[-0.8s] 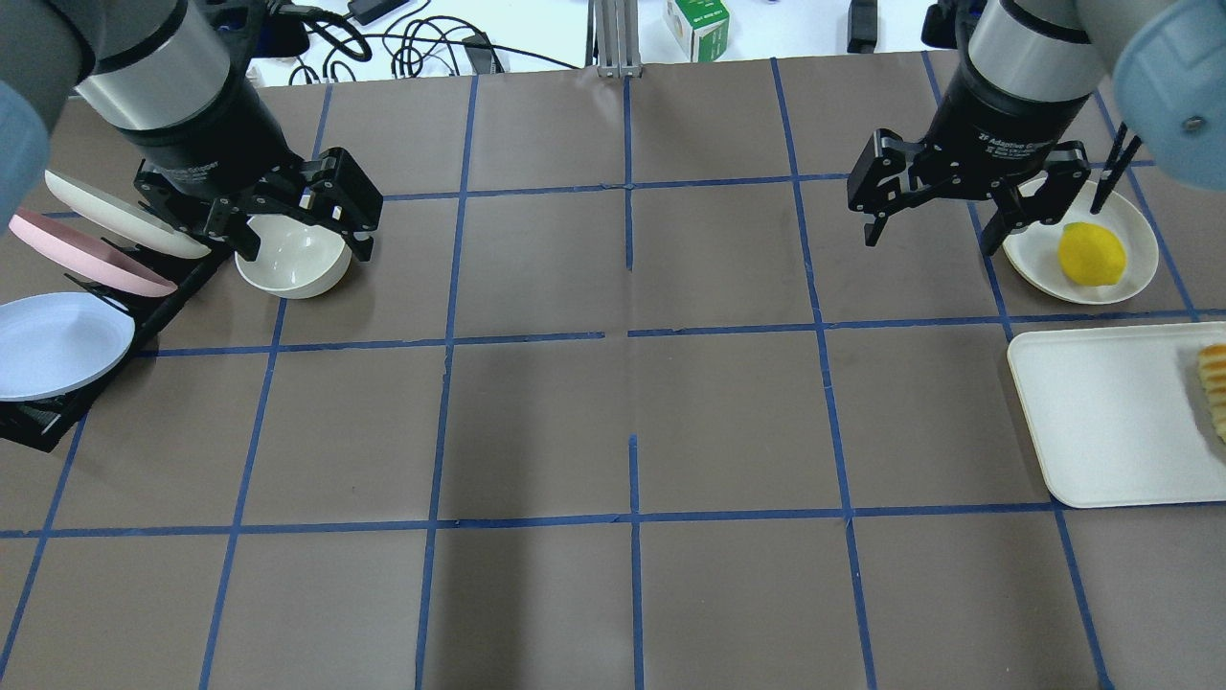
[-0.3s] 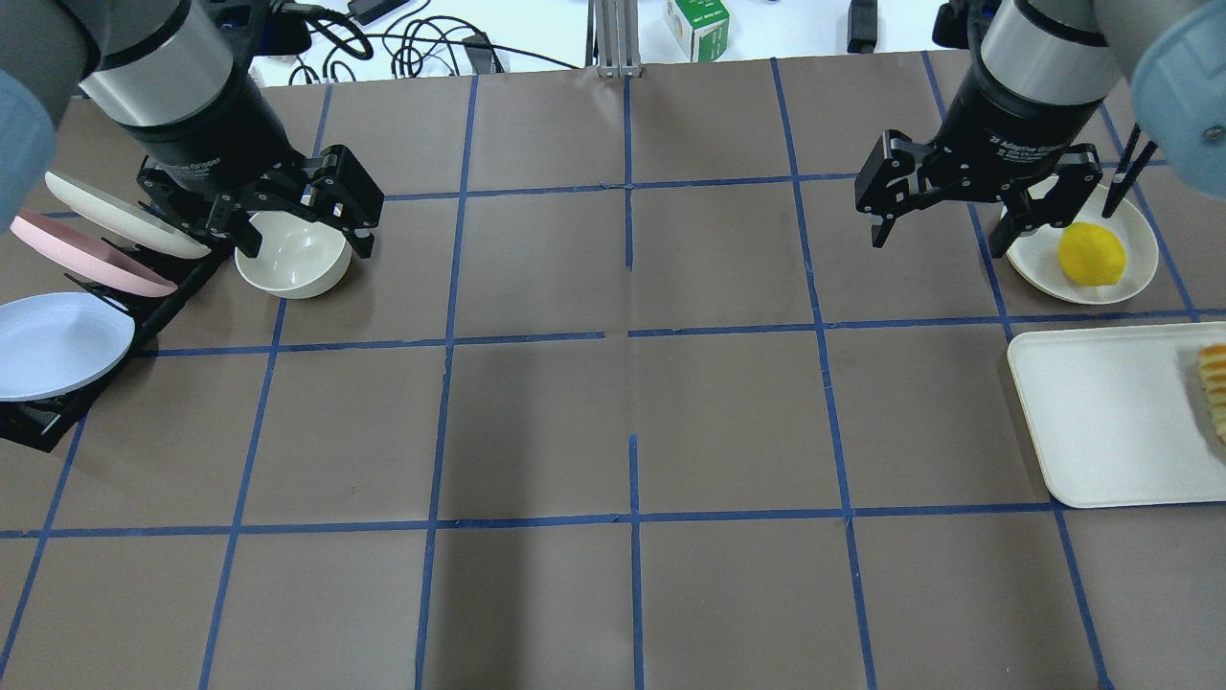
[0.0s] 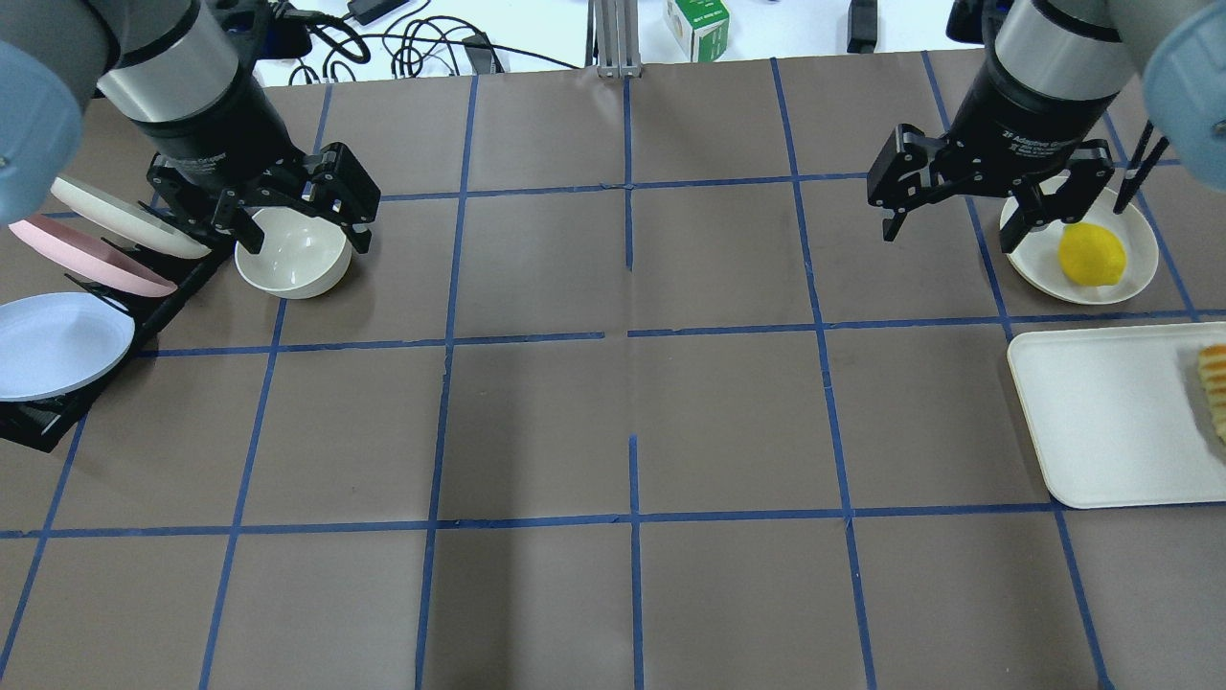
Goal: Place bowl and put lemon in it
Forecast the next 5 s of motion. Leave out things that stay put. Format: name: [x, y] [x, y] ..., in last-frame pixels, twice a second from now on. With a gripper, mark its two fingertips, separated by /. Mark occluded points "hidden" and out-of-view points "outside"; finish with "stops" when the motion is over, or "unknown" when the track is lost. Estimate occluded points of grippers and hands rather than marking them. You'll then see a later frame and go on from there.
white bowl: [293, 247] [293, 247] [293, 247] [293, 247] [293, 247] [304, 245] [322, 241] [341, 238] [421, 250] [563, 277] [625, 300]
yellow lemon: [1092, 253] [1092, 253] [1092, 253] [1092, 253] [1092, 253] [1091, 246] [1089, 234] [1087, 223] [1053, 215] [986, 212] [906, 217]
robot's left gripper: [266, 245]/[362, 243] [225, 227]/[306, 217] [217, 234]/[286, 224] [223, 247]/[286, 243] [229, 262]/[288, 262] [258, 265]/[303, 263] [279, 263]/[283, 262] [281, 253]/[281, 253] [393, 249]/[393, 249] [549, 288]/[549, 288] [581, 312]/[581, 312]
robot's right gripper: [892, 235]/[999, 246] [993, 210]/[1087, 221] [1070, 210]/[1143, 200] [1076, 235]/[1139, 218] [1047, 247]/[1105, 234] [1066, 249]/[1104, 240] [1092, 236]/[1135, 228] [1062, 212]/[1110, 206] [1018, 204]/[1068, 201] [951, 200]/[1003, 200] [871, 204]/[923, 208]

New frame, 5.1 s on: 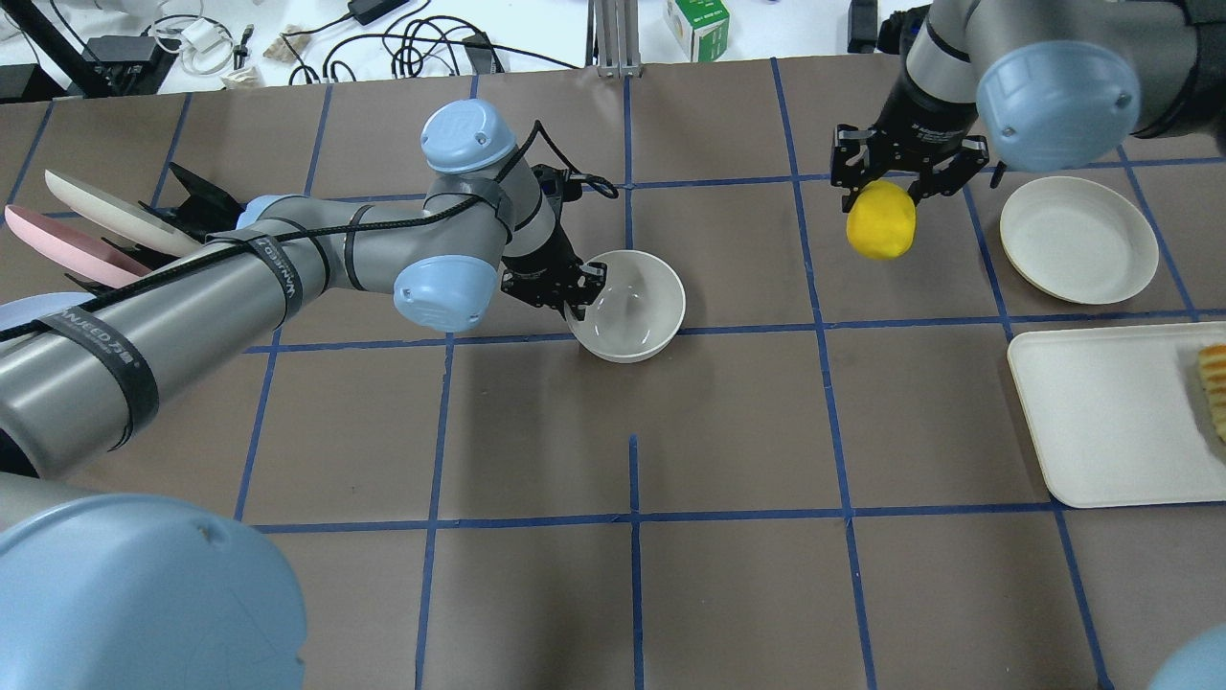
yellow lemon: [881, 220] [792, 234] [717, 258] [645, 283] [621, 302] [623, 314] stops
robot's left gripper: [574, 314]/[579, 314] [523, 282]/[559, 279] [388, 234]/[453, 230] [299, 202]/[391, 195] [294, 224]/[391, 219] [290, 239]/[388, 233] stops
robot's right gripper: [848, 208]/[900, 213] [766, 224]/[816, 227] [675, 238]/[722, 241] [609, 264]/[654, 267] [601, 288]/[644, 290] [605, 304]/[647, 306] [602, 304]/[658, 307] [633, 278]/[706, 283] [773, 226]/[862, 236] [869, 230]/[967, 240] [884, 238]/[988, 249]

